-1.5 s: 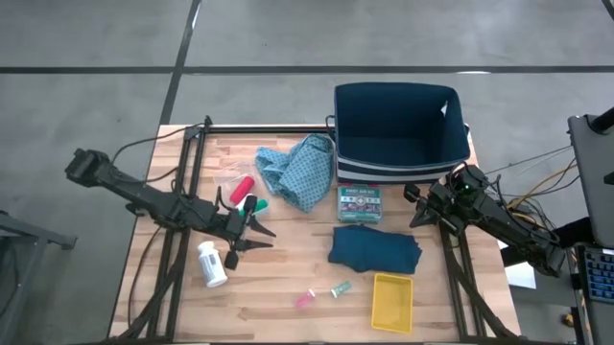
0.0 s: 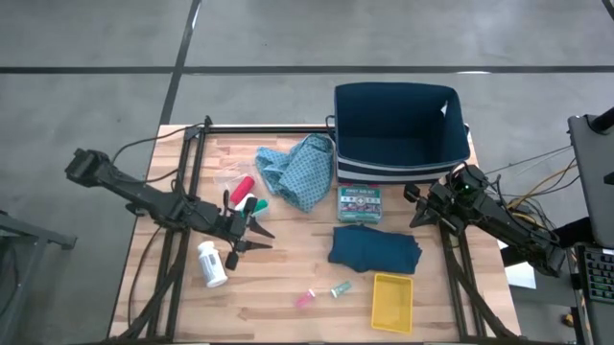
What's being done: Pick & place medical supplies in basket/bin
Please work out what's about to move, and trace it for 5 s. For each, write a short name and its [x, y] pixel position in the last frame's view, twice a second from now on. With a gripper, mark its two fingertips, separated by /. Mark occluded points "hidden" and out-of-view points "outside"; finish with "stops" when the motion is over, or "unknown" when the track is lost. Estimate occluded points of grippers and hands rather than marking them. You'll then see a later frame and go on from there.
robot's right gripper: [412, 226]/[412, 226] [408, 220]/[408, 220] [426, 217]/[426, 217] [459, 219]/[459, 219] [422, 200]/[422, 200] [404, 210]/[404, 210] [395, 258]/[395, 258] [360, 287]/[360, 287] [340, 296]/[340, 296] [328, 289]/[328, 289] [324, 279]/[324, 279]

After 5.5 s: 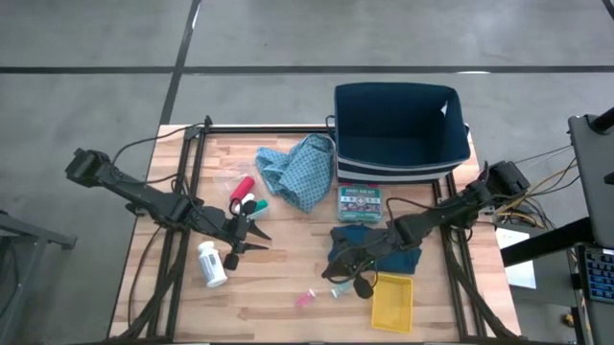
robot's right gripper: [323, 277]/[323, 277] [323, 277]/[323, 277] [324, 281]/[322, 274] [329, 288]/[323, 274] [329, 288]/[323, 274] [329, 288]/[323, 274] [330, 288]/[325, 273] [337, 287]/[332, 274] [343, 293]/[338, 281] [343, 301]/[338, 289] [342, 293]/[337, 281]

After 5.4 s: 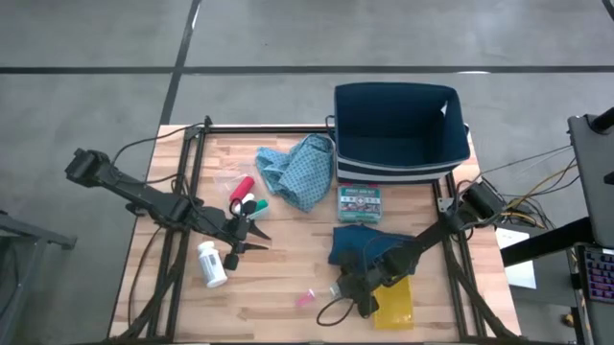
small green vial: [340, 287] [341, 289] [340, 289] [340, 289] [359, 291] [383, 292] [395, 292] [394, 292] [394, 292] [394, 292] hidden
robot's right gripper: [343, 295]/[338, 283] [343, 293]/[339, 285] [340, 292]/[338, 287] [338, 292]/[335, 287] [359, 297]/[356, 290] [393, 298]/[392, 292] [396, 297]/[397, 292] [394, 297]/[396, 289] [394, 298]/[397, 288] [390, 299]/[391, 288] [358, 297]/[356, 285]

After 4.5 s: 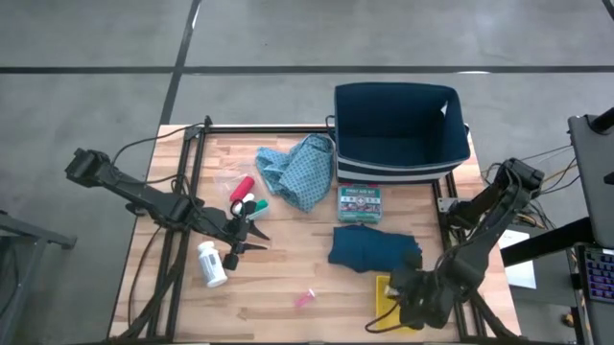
robot's right gripper: [388, 298]/[388, 287] [356, 297]/[354, 285] [326, 292]/[323, 278] [310, 303]/[306, 290] [306, 311]/[300, 299] [304, 307]/[299, 296] [305, 305]/[301, 293] [308, 303]/[303, 292] [307, 301]/[304, 294] [306, 300]/[304, 294] [317, 294]/[315, 287]

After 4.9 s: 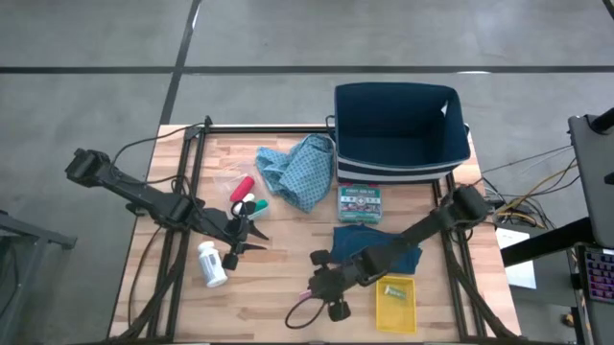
small pink vial: [309, 294] [335, 288] [356, 291] [378, 294] [395, 297] [394, 301] [393, 305] stops
robot's right gripper: [311, 296]/[309, 290] [339, 294]/[337, 287] [375, 298]/[375, 291] [396, 307]/[396, 300] [398, 300]/[399, 294] [394, 305]/[395, 296] [394, 306]/[395, 293] [381, 304]/[382, 290] [355, 278]/[357, 263] [329, 262]/[330, 247] [328, 250]/[328, 236]

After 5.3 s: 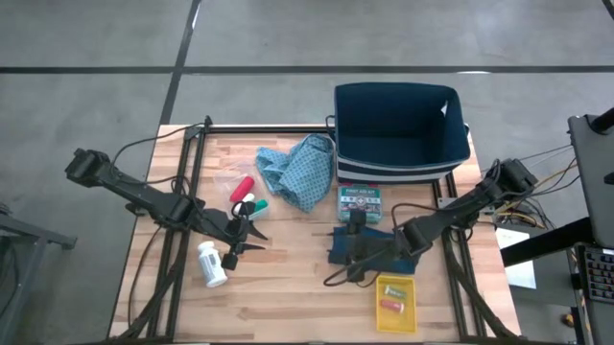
robot's left gripper: [267, 240]/[265, 248] [267, 240]/[265, 248] [267, 240]/[265, 248] [266, 241]/[268, 244] [240, 249]/[247, 249] [226, 259]/[237, 258] [209, 274]/[230, 266] [198, 274]/[223, 263] stops

